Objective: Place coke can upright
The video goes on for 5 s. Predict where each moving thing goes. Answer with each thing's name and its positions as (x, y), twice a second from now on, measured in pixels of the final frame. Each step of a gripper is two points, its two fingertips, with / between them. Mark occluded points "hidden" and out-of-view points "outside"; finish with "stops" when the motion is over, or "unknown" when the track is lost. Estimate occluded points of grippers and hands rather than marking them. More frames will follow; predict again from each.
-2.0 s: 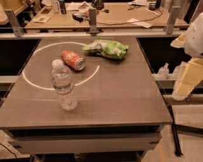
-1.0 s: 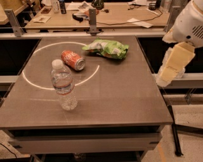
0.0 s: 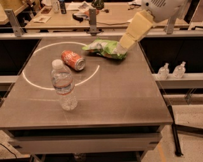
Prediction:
robot gripper: (120, 52)/(141, 24) (103, 51)/(133, 30) (100, 53)/(133, 33) (91, 56)/(123, 35) (84, 57)/(114, 36) (77, 57)/(107, 37) (72, 58)/(103, 38) (66, 59)/(98, 40) (63, 60)/(95, 42) (60, 61)/(91, 43) (57, 63)/(88, 47)

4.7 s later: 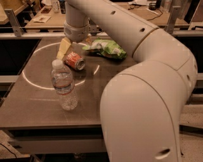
red coke can: (73, 60) (73, 60) (73, 60) (73, 60) (73, 60) (75, 58) (78, 57) (82, 52) (89, 41) (92, 38) (95, 34)
robot gripper: (59, 61)/(90, 44) (56, 64)/(86, 49) (54, 67)/(84, 51) (55, 68)/(82, 53) (62, 66)/(82, 55) (67, 66)/(84, 55) (72, 65)/(85, 54) (78, 61)/(88, 51) (84, 52)/(93, 42) (87, 47)/(94, 38) (89, 43)/(95, 34)

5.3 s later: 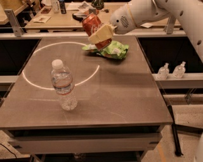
red coke can: (97, 32) (98, 34) (98, 44) (98, 53) (97, 57) (97, 60) (98, 63) (99, 67) (99, 70) (99, 72) (99, 74)
robot gripper: (91, 40)/(96, 31) (90, 43)/(96, 34) (90, 51)/(95, 42) (90, 60)/(94, 50) (89, 64)/(93, 54) (89, 68)/(93, 57) (90, 71)/(94, 60) (91, 75)/(95, 63) (92, 78)/(95, 66) (92, 81)/(95, 68) (91, 83)/(95, 70)

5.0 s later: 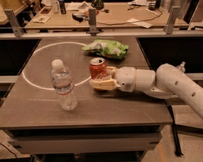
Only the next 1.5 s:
red coke can: (99, 74) (99, 75) (103, 75) (103, 75)
robot gripper: (91, 83)/(95, 70) (91, 87)/(95, 68) (93, 96)/(100, 63) (98, 93)/(101, 60)

